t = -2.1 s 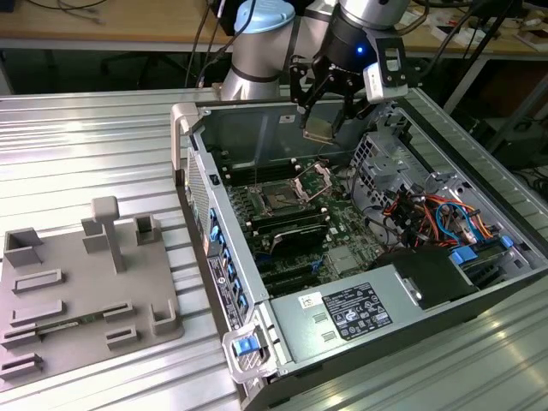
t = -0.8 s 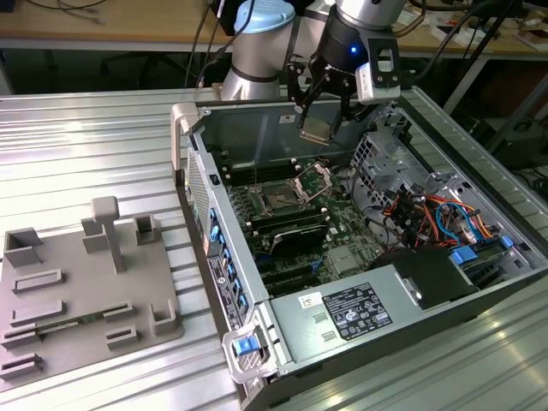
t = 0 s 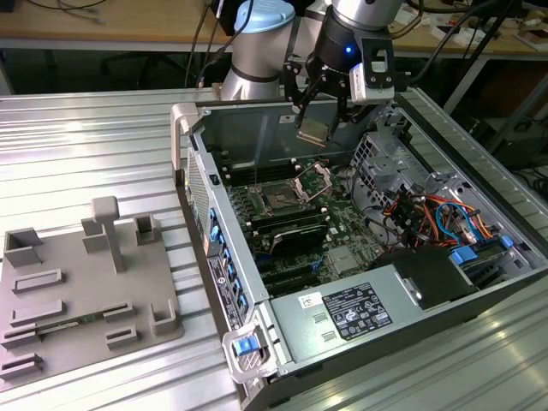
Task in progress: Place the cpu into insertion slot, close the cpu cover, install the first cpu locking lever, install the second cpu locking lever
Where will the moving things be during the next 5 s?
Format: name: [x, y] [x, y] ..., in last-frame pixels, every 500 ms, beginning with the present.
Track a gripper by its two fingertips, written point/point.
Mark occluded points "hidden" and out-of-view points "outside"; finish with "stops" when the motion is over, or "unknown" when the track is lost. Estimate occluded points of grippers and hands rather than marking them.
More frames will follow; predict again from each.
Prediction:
square CPU chip: [313, 132] [312, 132] [311, 133] [311, 134] [310, 134] [309, 134] [308, 135] [307, 135] [305, 136] stops
gripper: [329, 131]/[301, 122] [327, 131]/[299, 123] [327, 132]/[299, 123] [327, 133]/[300, 123] [327, 134]/[300, 123] [326, 135]/[300, 123] [325, 136]/[299, 123] [323, 137]/[298, 124] [322, 138]/[297, 124] stops

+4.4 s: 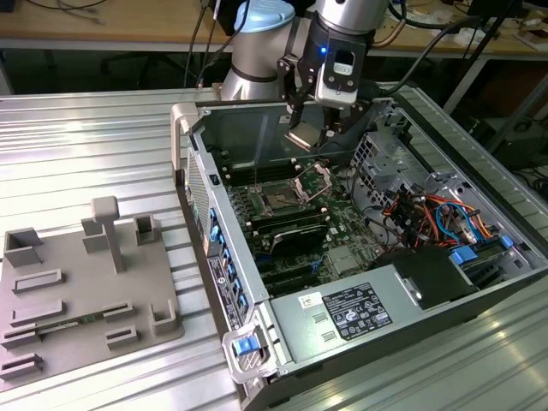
square CPU chip: [304, 136] [303, 137] [301, 137] [300, 138] [299, 138] [298, 139] [297, 139] stops
gripper: [321, 139]/[296, 124] [319, 140]/[295, 125] [318, 141]/[294, 126] [316, 142]/[294, 126] [315, 143]/[293, 127] [312, 144]/[292, 127] [312, 145]/[292, 127] [312, 146]/[293, 128] stops

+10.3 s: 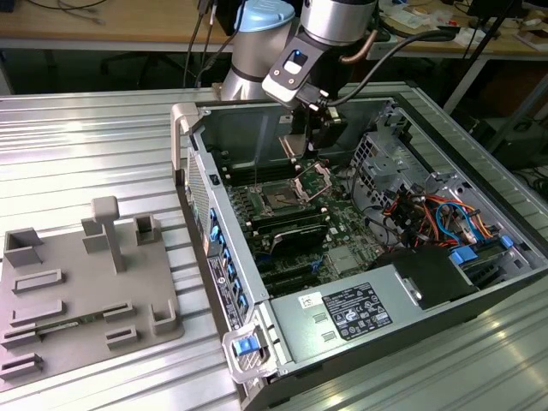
square CPU chip: [295, 146] [298, 147] [299, 150] [298, 153] [296, 157] [295, 161] [292, 164] [291, 169] [289, 171] stops
gripper: [309, 154]/[298, 133] [312, 154]/[300, 134] [314, 155]/[303, 135] [313, 157]/[302, 137] [311, 162]/[299, 142] [309, 167]/[298, 148] [307, 169]/[296, 151] [305, 174]/[294, 156] [302, 178]/[292, 159] stops

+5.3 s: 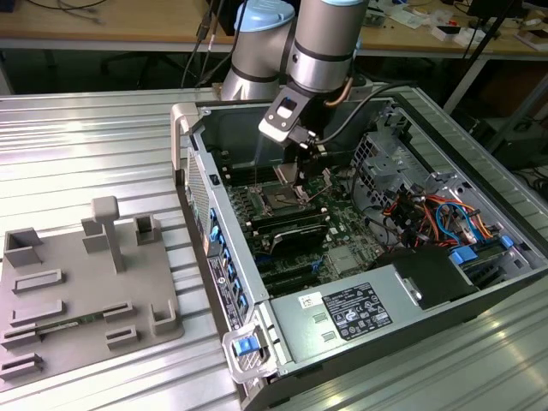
square CPU chip: [288, 173] [288, 174] [288, 175] [287, 177] [285, 180] [284, 183] [283, 186] [281, 190] stops
gripper: [302, 178]/[291, 160] [302, 179]/[291, 161] [302, 180]/[292, 161] [301, 181]/[291, 163] [299, 184]/[288, 166] [297, 187]/[286, 169] [295, 192]/[285, 174] [294, 194]/[284, 176] [293, 195]/[283, 178] stops

